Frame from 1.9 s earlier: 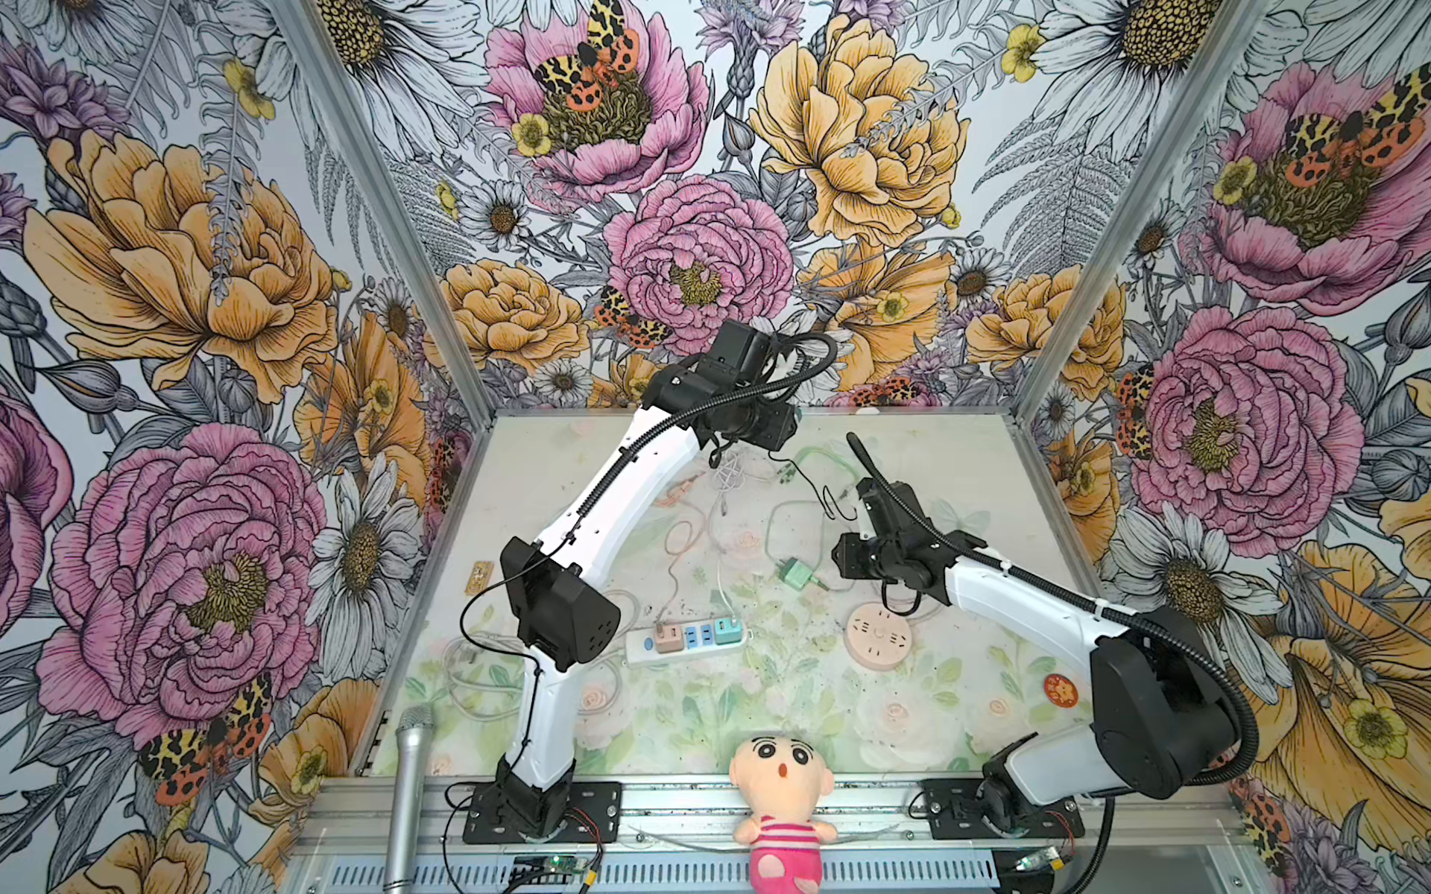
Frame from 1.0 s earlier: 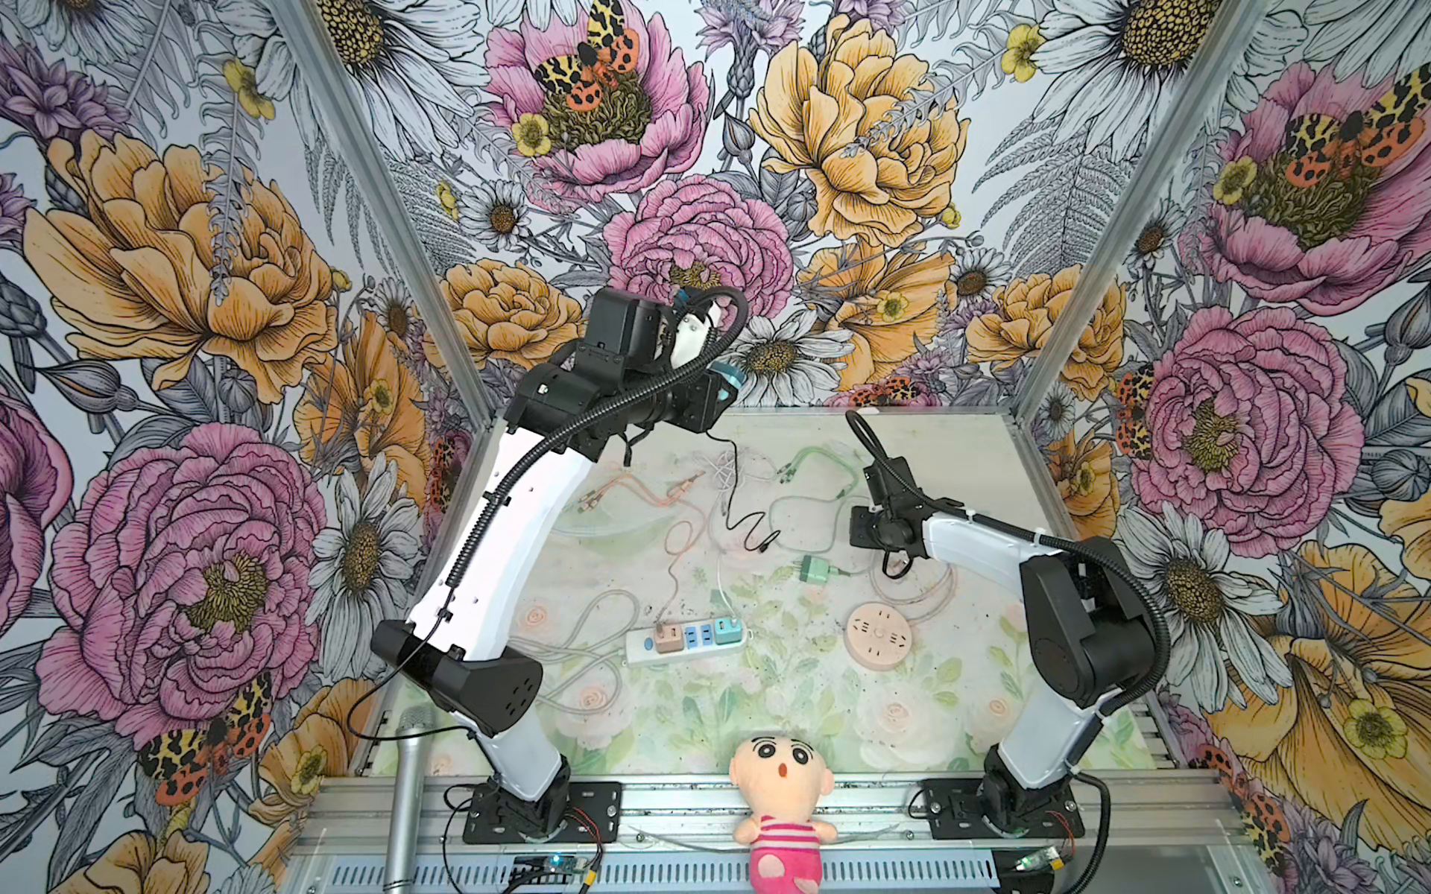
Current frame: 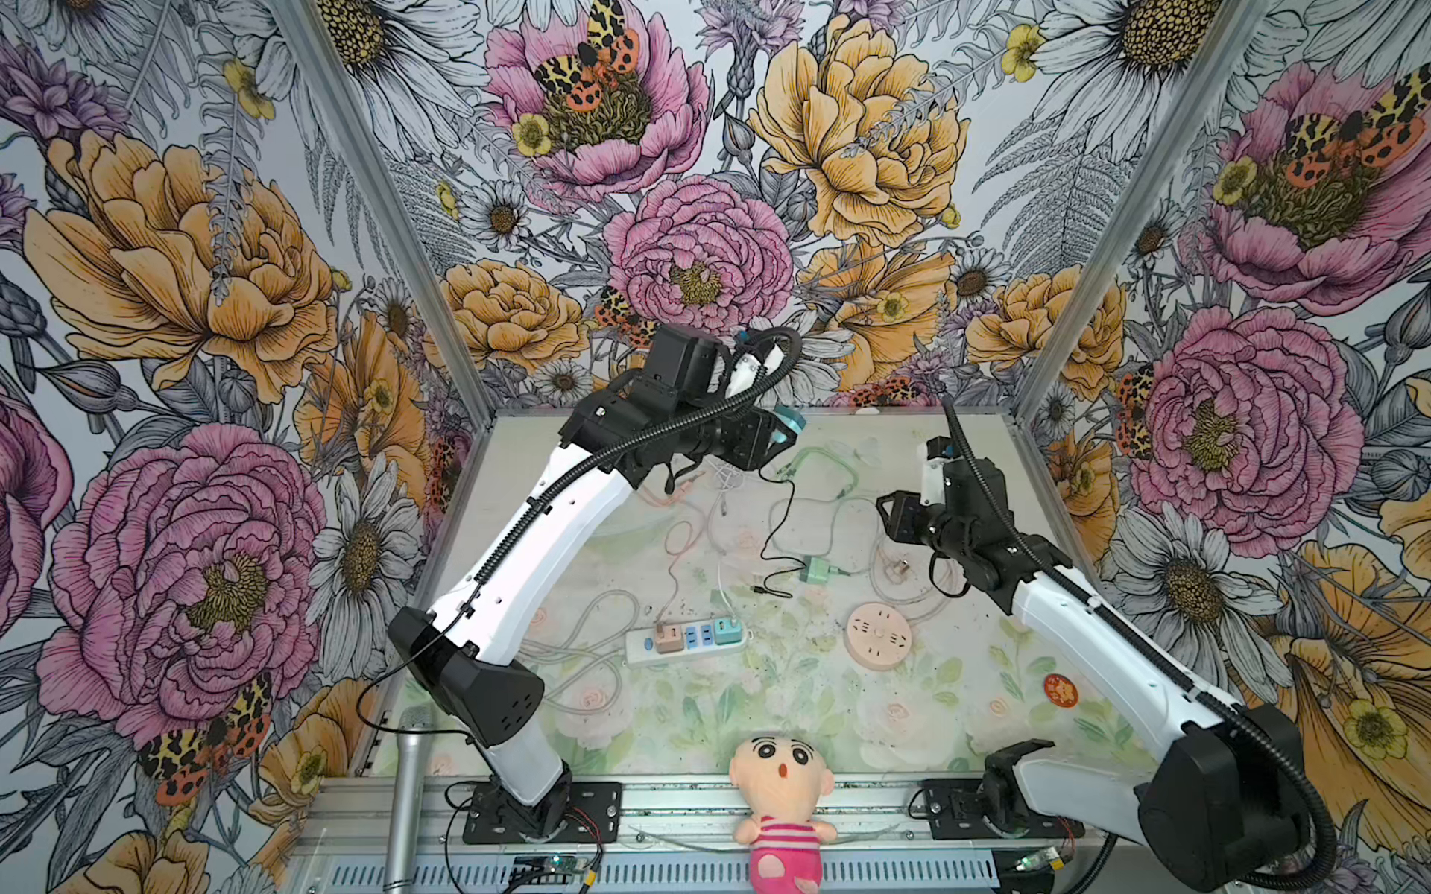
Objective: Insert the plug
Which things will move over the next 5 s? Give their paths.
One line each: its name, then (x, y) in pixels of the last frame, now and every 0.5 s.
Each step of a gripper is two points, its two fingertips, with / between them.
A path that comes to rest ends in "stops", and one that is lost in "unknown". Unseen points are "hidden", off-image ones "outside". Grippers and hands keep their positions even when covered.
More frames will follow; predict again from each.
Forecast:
teal charger plug with black cable: (787, 420) (806, 498) (818, 528) (825, 514) (829, 504) (830, 503) (835, 503) (841, 505) (844, 505) (863, 512) (863, 518)
left gripper: (785, 436)/(801, 416) (807, 512)/(813, 492) (822, 540)/(824, 522) (830, 525)/(833, 510) (834, 516)/(838, 503) (835, 516)/(839, 503) (839, 517)/(844, 505) (845, 519)/(850, 507) (847, 520)/(854, 507) (831, 521)/(847, 502) (813, 529)/(824, 507)
right gripper: (888, 532)/(876, 503) (899, 553)/(883, 522) (889, 572)/(871, 539) (868, 587)/(847, 551) (851, 598)/(829, 558) (837, 588)/(822, 546) (828, 561)/(846, 522) (832, 542)/(852, 518) (837, 530)/(856, 517) (855, 527)/(874, 522) (856, 531)/(875, 525)

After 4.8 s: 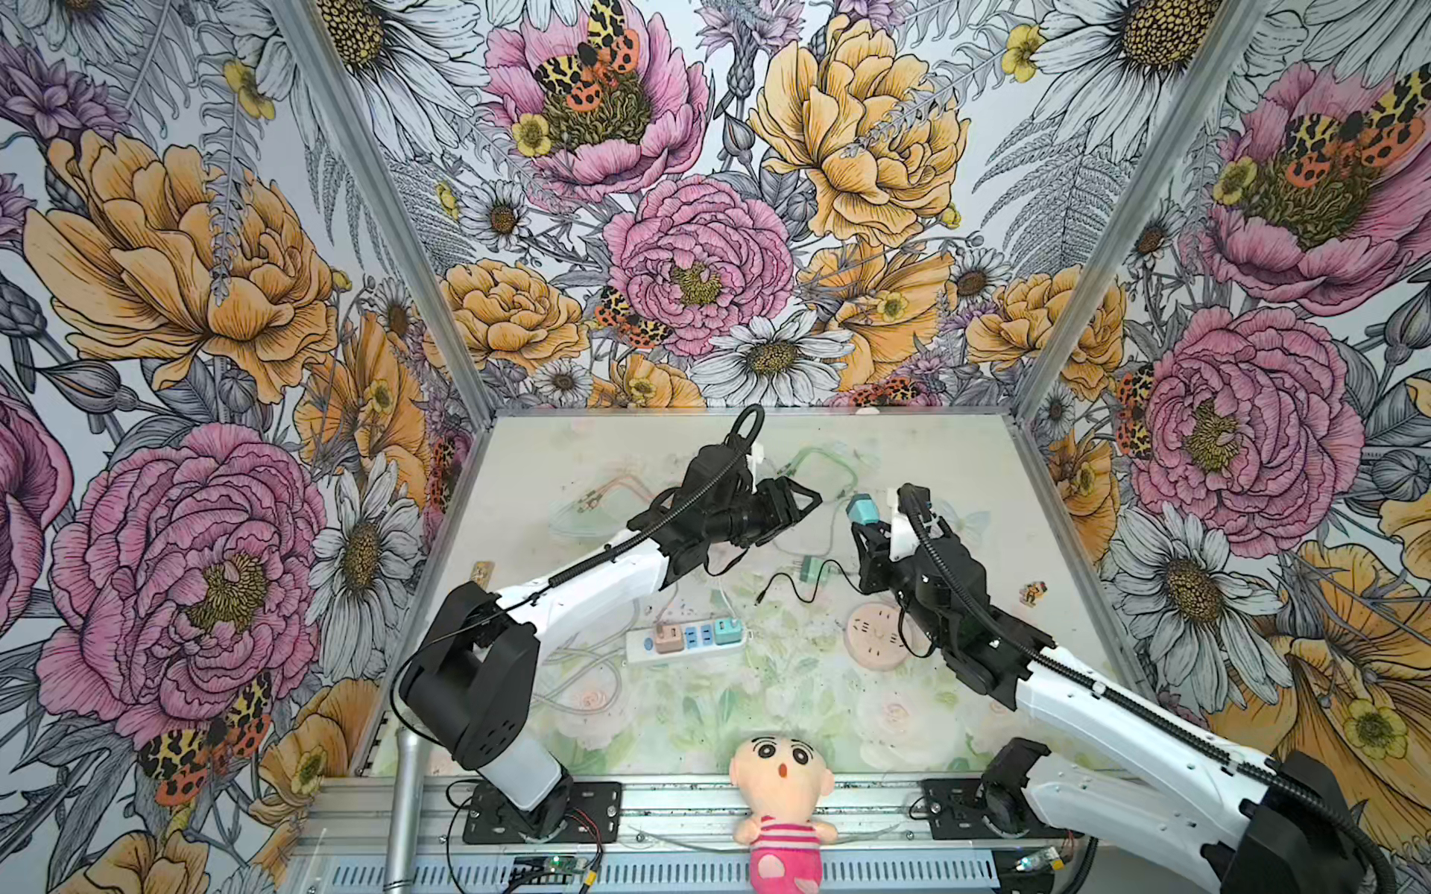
teal charger plug with black cable: (863, 512) (863, 527) (864, 542) (873, 553) (893, 554) (898, 548) (908, 551) (910, 572) (900, 593) (901, 614) (917, 629)
left gripper: (803, 516)/(821, 496) (829, 547)/(829, 524) (850, 569)/(843, 544) (863, 575)/(862, 548) (860, 572)/(871, 554) (872, 604)/(893, 594) (891, 586)/(901, 566) (924, 544)/(938, 527) (912, 530)/(931, 516) (859, 520)/(880, 507) (828, 526)/(850, 516)
right gripper: (854, 525)/(874, 521) (858, 541)/(877, 531) (862, 556)/(880, 542) (870, 569)/(888, 554) (887, 570)/(905, 558) (892, 566)/(910, 553) (901, 567)/(921, 556) (903, 587)/(923, 576) (895, 607)/(913, 594) (897, 626)/(911, 608) (911, 640)/(921, 619)

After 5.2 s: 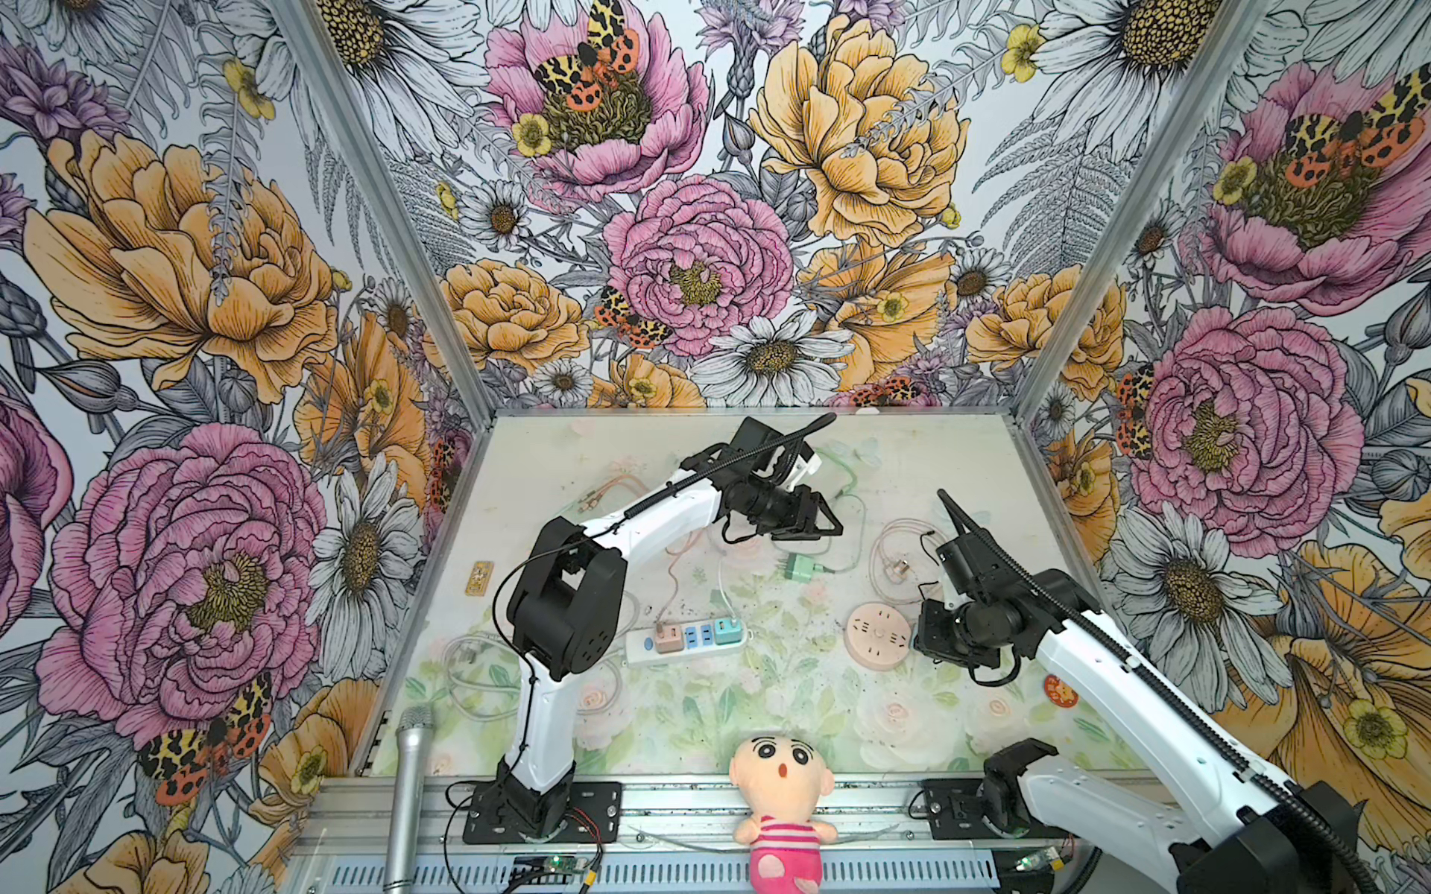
left gripper: (821, 539)/(843, 530) (809, 532)/(832, 525) (794, 536)/(817, 527) stops

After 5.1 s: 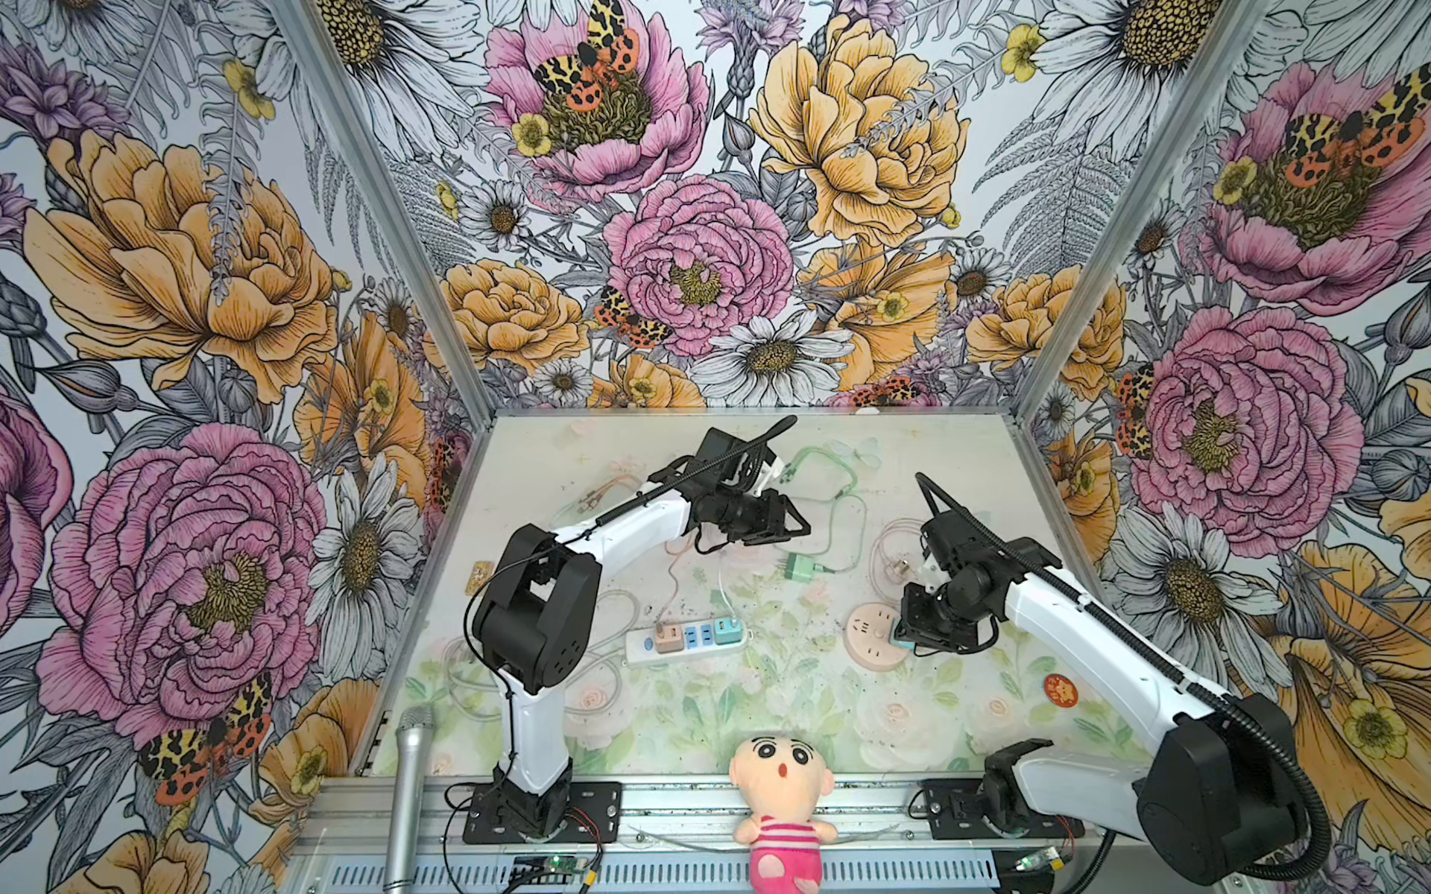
teal charger plug with black cable: (903, 637) (902, 637) (902, 637) (900, 637) (899, 637) (899, 637) (899, 637) (894, 624) (891, 611) stops
round pink power socket: (876, 635) (876, 635) (876, 635) (876, 634) (876, 632) (875, 632) (873, 631) (869, 618) stops
left gripper: (789, 541)/(812, 532) (791, 542)/(812, 533) (793, 543)/(813, 534) (795, 544)/(815, 534) (799, 546)/(819, 537) (803, 557)/(823, 548) (808, 568)/(828, 559) (819, 574)/(838, 568) (830, 576)/(847, 569) (842, 579)/(859, 571) (851, 586)/(866, 577)
right gripper: (894, 639)/(912, 633) (893, 639)/(911, 633) (893, 639)/(911, 633) (891, 638)/(910, 633) (888, 637)/(910, 633) (887, 636)/(910, 633) (886, 635)/(910, 633) (883, 622)/(905, 620) (880, 611)/(902, 609) stops

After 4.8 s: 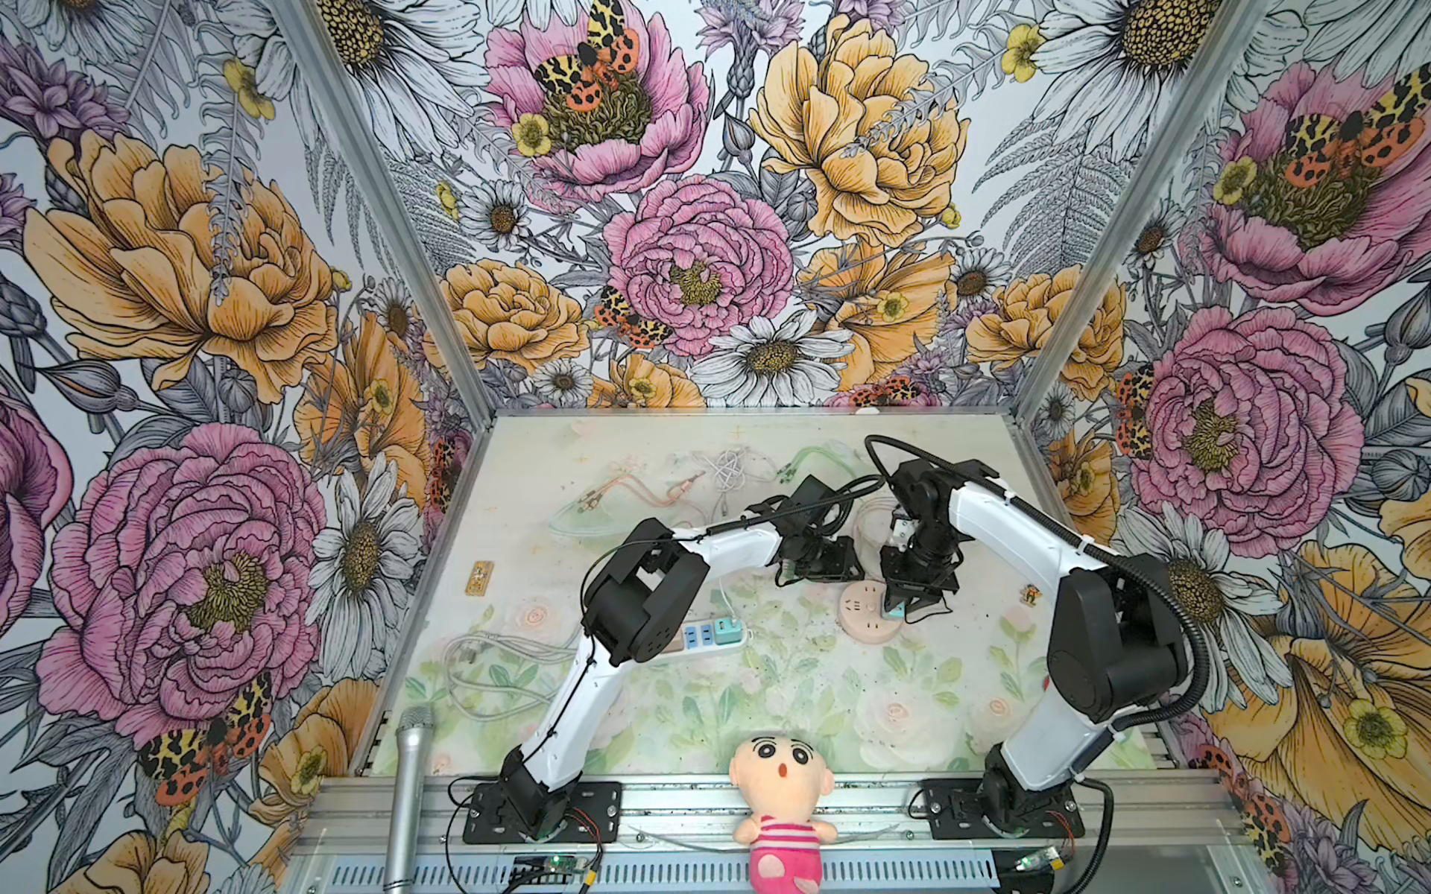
left gripper: (850, 581)/(865, 572) (853, 592)/(868, 585) (853, 600)/(869, 593) (852, 601)/(866, 595) (854, 601)/(867, 595) (858, 607)/(873, 600) (849, 603)/(865, 595) (834, 595)/(850, 586) (818, 587)/(836, 576) (797, 571)/(813, 563) (775, 562)/(790, 554)
right gripper: (886, 606)/(908, 603) (890, 615)/(912, 613) (891, 623)/(914, 621) (890, 626)/(912, 624) (888, 626)/(912, 624) (888, 626)/(912, 624) (893, 613)/(913, 607) (901, 591)/(915, 579) (909, 570)/(916, 552) (904, 558)/(911, 540) (895, 554)/(907, 539)

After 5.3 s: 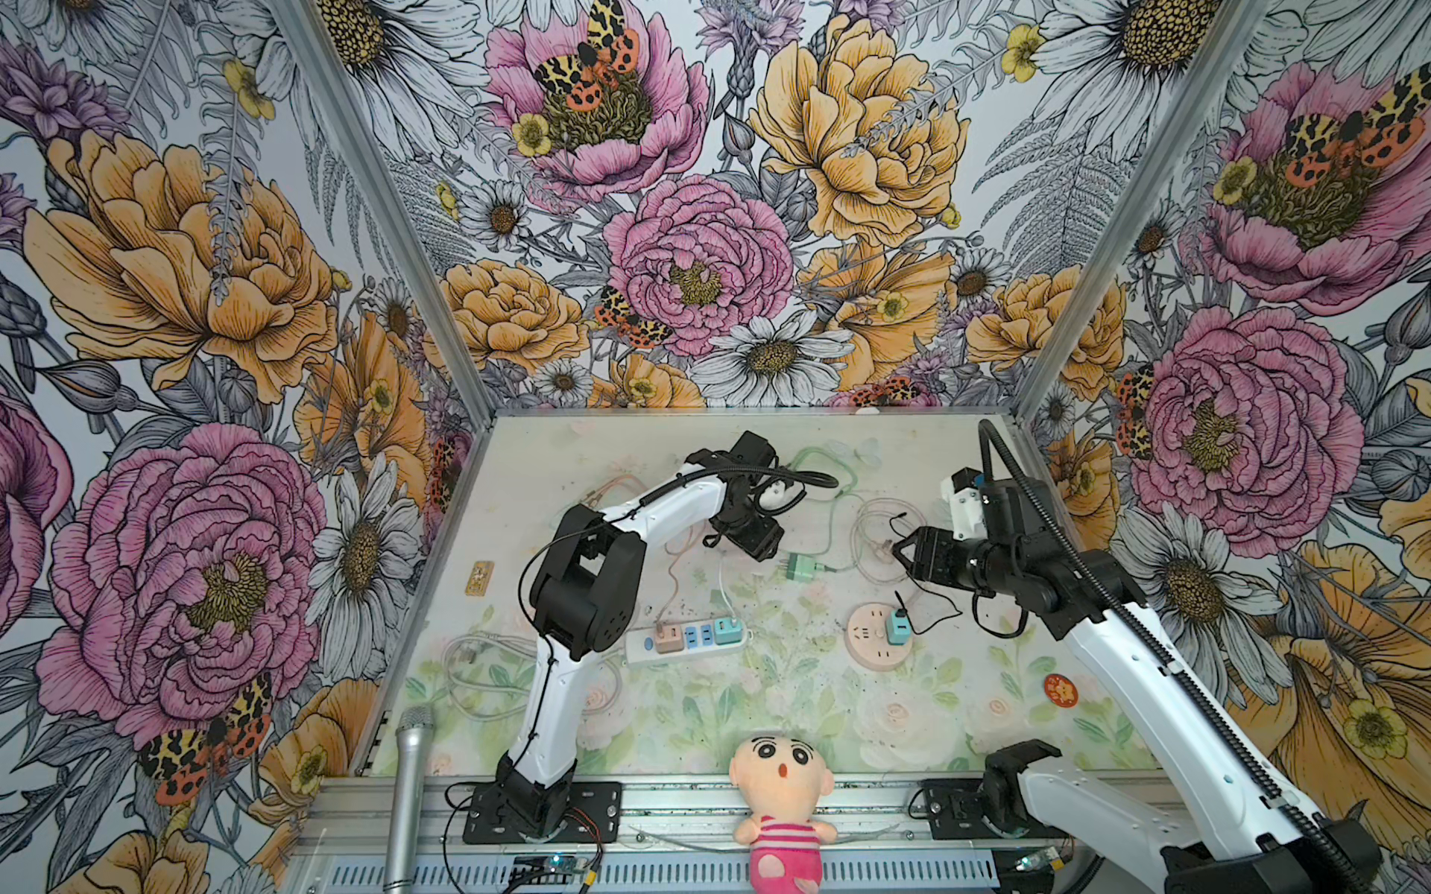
green charger plug with green cable: (801, 568) hidden hidden hidden hidden (818, 532) (828, 534) (840, 537) (856, 541) (879, 550) (879, 550)
left gripper: (762, 561)/(778, 552) (773, 582)/(805, 571) (771, 588)/(805, 581) (783, 592)/(814, 586) (779, 589)/(809, 585) (806, 557)/(816, 533) (826, 552)/(830, 524) (840, 554)/(845, 527) (858, 558)/(862, 531) (881, 563)/(883, 539) (881, 563)/(883, 539)
right gripper: (892, 552)/(906, 539) (895, 557)/(906, 544) (906, 572)/(910, 559) (908, 574)/(912, 561) (906, 574)/(912, 561) (890, 562)/(898, 548) (881, 559)/(890, 541) (876, 559)/(884, 535) (871, 559)/(878, 531) stops

